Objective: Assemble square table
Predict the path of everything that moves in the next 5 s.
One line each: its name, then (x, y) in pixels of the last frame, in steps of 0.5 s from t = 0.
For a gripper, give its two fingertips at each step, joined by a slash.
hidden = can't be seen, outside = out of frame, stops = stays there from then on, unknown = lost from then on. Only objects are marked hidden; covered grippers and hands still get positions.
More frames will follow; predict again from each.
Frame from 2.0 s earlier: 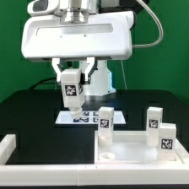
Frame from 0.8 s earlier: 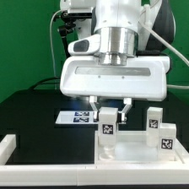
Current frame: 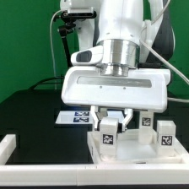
white table leg with tags: (109, 139) (105, 139) (104, 139) (104, 139) (104, 139) (104, 139) (99, 138) (96, 138) (101, 140) stops
white square tabletop with attached legs: (135, 144) (134, 144) (133, 144) (133, 144) (133, 144) (133, 144) (132, 145) (127, 145) (134, 146) stops
gripper: (101, 130)/(116, 132) (99, 131)/(114, 132) (94, 130)/(119, 133) (89, 130)/(123, 134) (83, 119)/(118, 122) (85, 124)/(118, 127) (88, 125)/(110, 129) (94, 126)/(105, 130) (103, 127)/(106, 133) (109, 127)/(108, 135) (102, 126)/(117, 138)

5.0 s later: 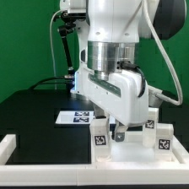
white table leg with tags: (100, 140) (100, 140) (100, 140) (100, 140) (105, 140) (108, 140) (107, 140) (107, 140) (107, 140) (107, 140) (109, 140)
white square tabletop with attached legs: (135, 146) (135, 146) (135, 146) (135, 146) (138, 146) (140, 146) stops
gripper: (102, 126)/(117, 138) (83, 129)/(111, 134) (89, 133)/(116, 133) (97, 133)/(109, 134) (108, 132)/(114, 135) (122, 134)/(120, 138) (118, 133)/(126, 140) (109, 134)/(130, 139) (93, 136)/(122, 137) (101, 136)/(113, 138) (112, 135)/(114, 139)

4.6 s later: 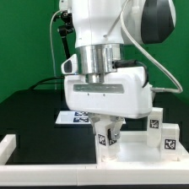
white table leg with tags: (107, 140) (110, 140) (110, 140) (107, 140) (107, 140) (108, 141) (109, 141) (110, 141) (111, 141) (111, 141) (109, 141)
gripper: (101, 136)/(112, 138) (116, 136)/(116, 140) (117, 136)/(118, 142) (109, 136)/(126, 142) (98, 136)/(126, 139) (103, 137)/(113, 139) (113, 137)/(111, 141) (112, 136)/(120, 141) (103, 136)/(128, 141) (102, 136)/(128, 138) (106, 136)/(113, 139)

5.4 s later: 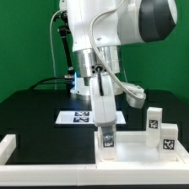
gripper: (108, 136)/(109, 140) (104, 136)/(118, 140) (92, 135)/(125, 136) (92, 137)/(118, 137) (101, 137)/(111, 139) (109, 136)/(108, 140) (104, 134)/(120, 142) (95, 136)/(126, 140) (99, 137)/(120, 139) (103, 136)/(112, 140) (109, 134)/(107, 139)

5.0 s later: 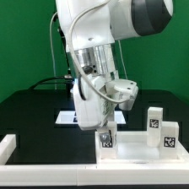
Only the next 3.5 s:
gripper: (109, 134)/(107, 139) (108, 134)/(112, 142) (100, 134)/(120, 142) (97, 137)/(129, 140) (106, 138)/(118, 140) (112, 136)/(112, 141) (114, 137)/(109, 142) (120, 131)/(110, 141)

